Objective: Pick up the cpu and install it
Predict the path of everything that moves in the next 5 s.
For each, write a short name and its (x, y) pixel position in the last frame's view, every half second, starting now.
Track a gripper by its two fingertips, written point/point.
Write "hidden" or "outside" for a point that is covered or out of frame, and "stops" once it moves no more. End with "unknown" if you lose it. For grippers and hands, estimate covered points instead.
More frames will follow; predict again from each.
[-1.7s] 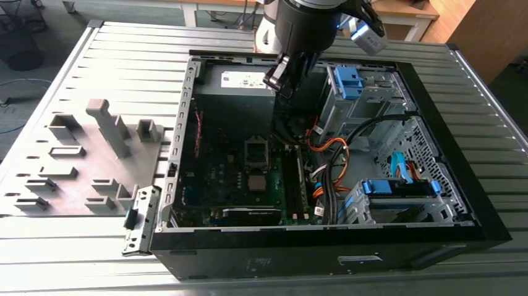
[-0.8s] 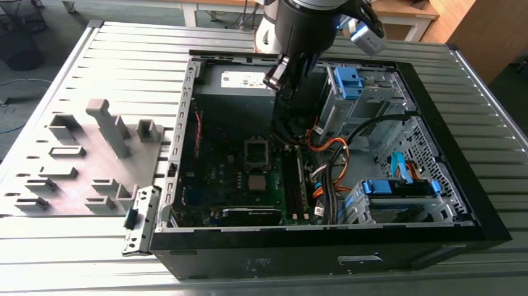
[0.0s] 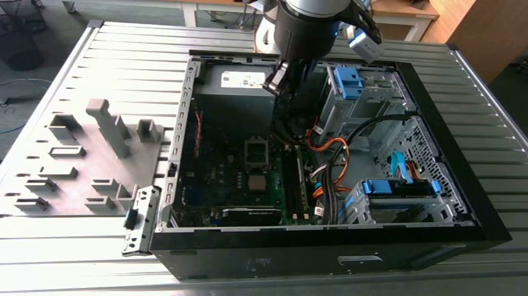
gripper: (288, 106)/(287, 106) (287, 110)/(287, 110) (286, 113)/(286, 113) (286, 115)/(285, 115) (285, 118)/(285, 118) (284, 120)/(284, 120) (284, 121)/(284, 121) (284, 124)/(283, 124) (283, 125)/(283, 125) stops

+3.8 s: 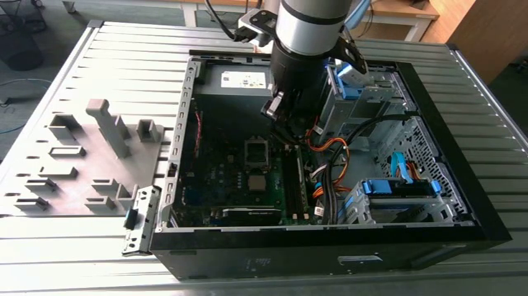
gripper: (284, 125)/(283, 125) (283, 127)/(283, 127) (283, 129)/(283, 129) (283, 130)/(283, 130) (283, 130)/(282, 130) (283, 131)/(282, 131) (282, 131)/(282, 131) (282, 131)/(282, 131) (282, 132)/(282, 133) (282, 135)/(282, 135) (281, 138)/(281, 138)

